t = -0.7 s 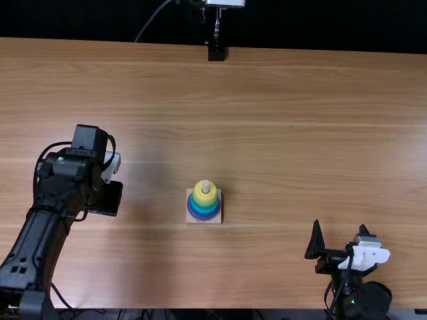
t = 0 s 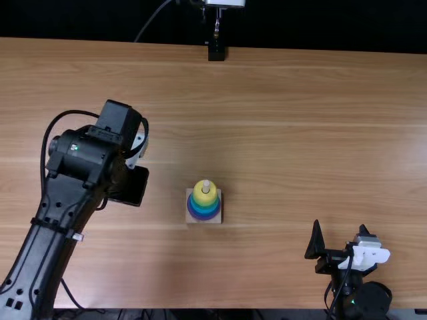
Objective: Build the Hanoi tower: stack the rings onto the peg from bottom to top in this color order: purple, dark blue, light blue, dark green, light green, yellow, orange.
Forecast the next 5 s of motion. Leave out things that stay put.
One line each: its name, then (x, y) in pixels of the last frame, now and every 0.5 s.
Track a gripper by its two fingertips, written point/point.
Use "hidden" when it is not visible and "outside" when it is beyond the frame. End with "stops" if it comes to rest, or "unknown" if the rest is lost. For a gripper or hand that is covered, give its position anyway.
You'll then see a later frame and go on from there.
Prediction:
robot's left gripper: (115, 187)/(138, 192) (159, 173)/(181, 179) (184, 178)/(205, 184) (194, 177)/(215, 184) (196, 179)/(217, 186) (196, 180)/(218, 187) (190, 176)/(225, 188) (126, 132)/(172, 133) (64, 168)/(110, 163) (71, 208)/(116, 212) (74, 213)/(119, 220)

